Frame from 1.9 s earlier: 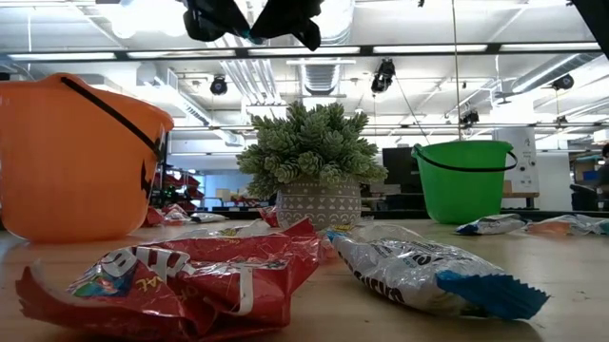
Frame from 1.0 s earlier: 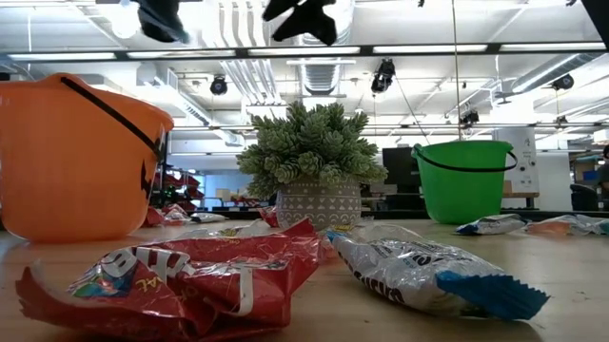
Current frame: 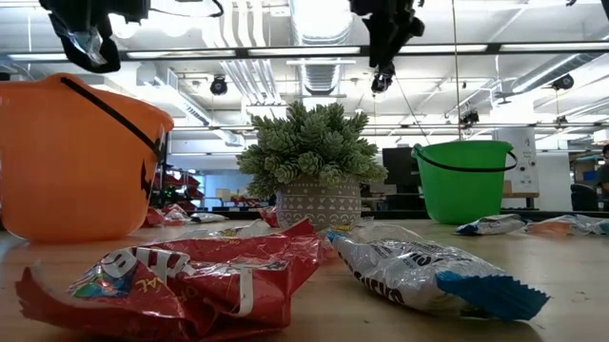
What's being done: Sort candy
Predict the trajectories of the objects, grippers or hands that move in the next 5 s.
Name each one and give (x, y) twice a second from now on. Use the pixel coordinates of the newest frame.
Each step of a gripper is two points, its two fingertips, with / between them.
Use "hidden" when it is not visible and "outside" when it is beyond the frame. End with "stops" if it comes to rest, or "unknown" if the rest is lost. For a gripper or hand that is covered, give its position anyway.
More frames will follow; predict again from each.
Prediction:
robot's left gripper: (84, 40)/(84, 40) (90, 65)/(90, 65) (86, 69)/(82, 55) (85, 75)/(74, 53) (89, 74)/(76, 53) (82, 61)/(67, 37) (91, 20)/outside outside outside stops
robot's right gripper: (375, 69)/(382, 71) (395, 75)/(403, 76) (397, 69)/(406, 71) (402, 55)/(411, 61) (400, 19)/(409, 32) (453, 6)/(458, 22) (514, 55)/(514, 69) (563, 63)/(550, 89) outside outside outside

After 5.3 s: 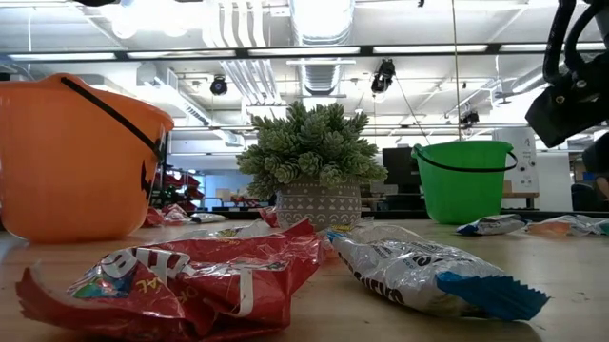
robot's right gripper: outside outside outside outside (492, 52)/(491, 53) outside outside outside outside stops

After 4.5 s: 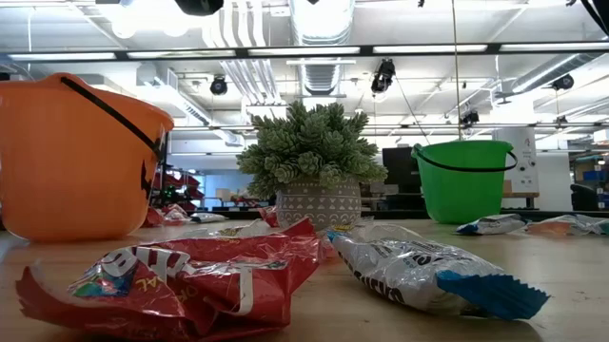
robot's right gripper: outside outside outside outside outside outside (301, 5)/(310, 20) (303, 6)/(312, 22) (304, 7)/(312, 22) (331, 15)/(339, 29) (375, 12)/(383, 27)

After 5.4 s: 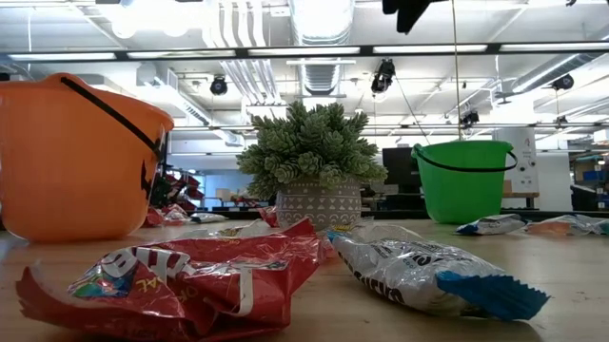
green candy in clear wrapper: (396, 244) (396, 244) (396, 244) (396, 244) (396, 244) (400, 244) (411, 242) (413, 168) (369, 51) hidden hidden
robot's right gripper: (390, 8)/(401, 26) (394, 49)/(409, 72) (390, 111)/(404, 134) (420, 164)/(429, 187) (419, 167)/(426, 193) (416, 212)/(423, 234) (438, 272)/(440, 276) (429, 142)/(429, 143) (356, 19)/(356, 20) outside outside

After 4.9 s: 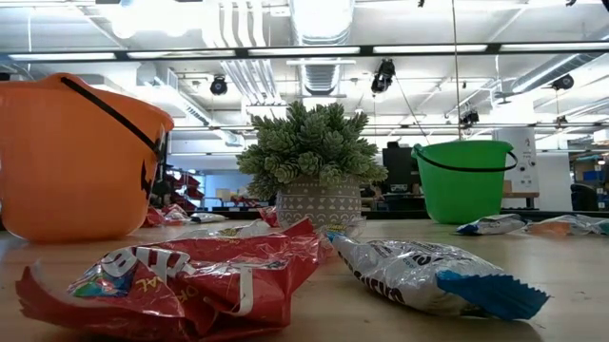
robot's left gripper: outside outside outside outside outside outside (151, 2)/(151, 2) (112, 16)/(112, 16) (111, 28)/(111, 28) (111, 57)/(111, 53) (106, 64)/(105, 53)
robot's right gripper: outside outside outside outside outside outside (253, 24)/(261, 36) (280, 62)/(287, 70) (302, 81)/(309, 87) stops

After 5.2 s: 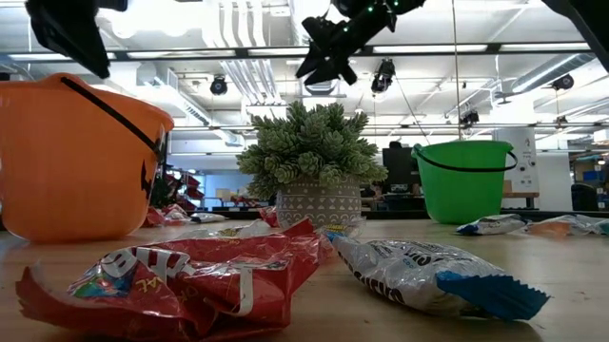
robot's left gripper: (109, 77)/(110, 69) (147, 98)/(152, 96) (189, 105)/(195, 101) (201, 102)/(205, 99) (202, 130)/(208, 128) (203, 168)/(211, 167) (195, 185)/(205, 184) (202, 191)/(213, 189) (203, 192)/(214, 191) (196, 211)/(207, 211) (197, 210)/(208, 210)
robot's right gripper: (297, 79)/(303, 86) (293, 91)/(300, 97) (296, 94)/(302, 100) (297, 95)/(303, 101) (300, 98)/(306, 103) (307, 105)/(313, 110) stops

